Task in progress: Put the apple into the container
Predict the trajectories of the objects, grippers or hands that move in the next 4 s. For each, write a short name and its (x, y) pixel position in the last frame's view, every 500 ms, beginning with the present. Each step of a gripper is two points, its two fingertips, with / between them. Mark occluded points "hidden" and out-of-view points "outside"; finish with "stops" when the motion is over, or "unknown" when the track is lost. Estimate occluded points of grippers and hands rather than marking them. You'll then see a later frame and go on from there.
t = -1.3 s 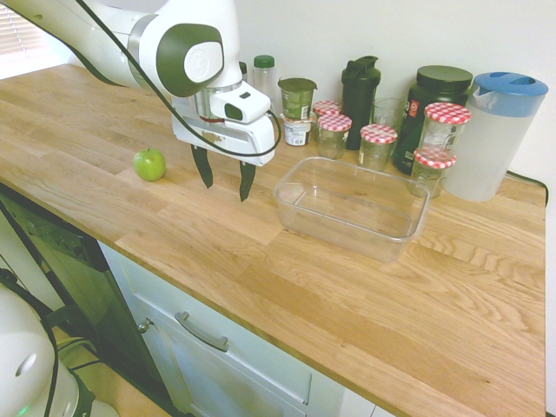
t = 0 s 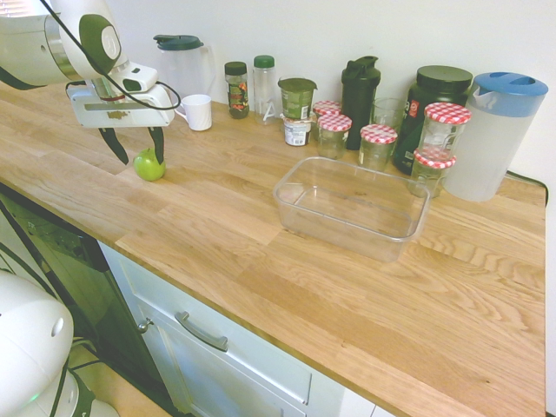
green apple: (149, 164) (144, 163) (145, 163) (144, 127) (236, 103) (313, 133) (339, 181) (340, 203) (338, 205)
gripper: (161, 159)/(128, 160) (156, 167)/(123, 168) (158, 171)/(133, 171) (154, 151)/(130, 150) (230, 103)/(205, 98) (331, 146)/(303, 134) (349, 204)/(323, 189) (345, 222)/(321, 208) (344, 218)/(316, 203)

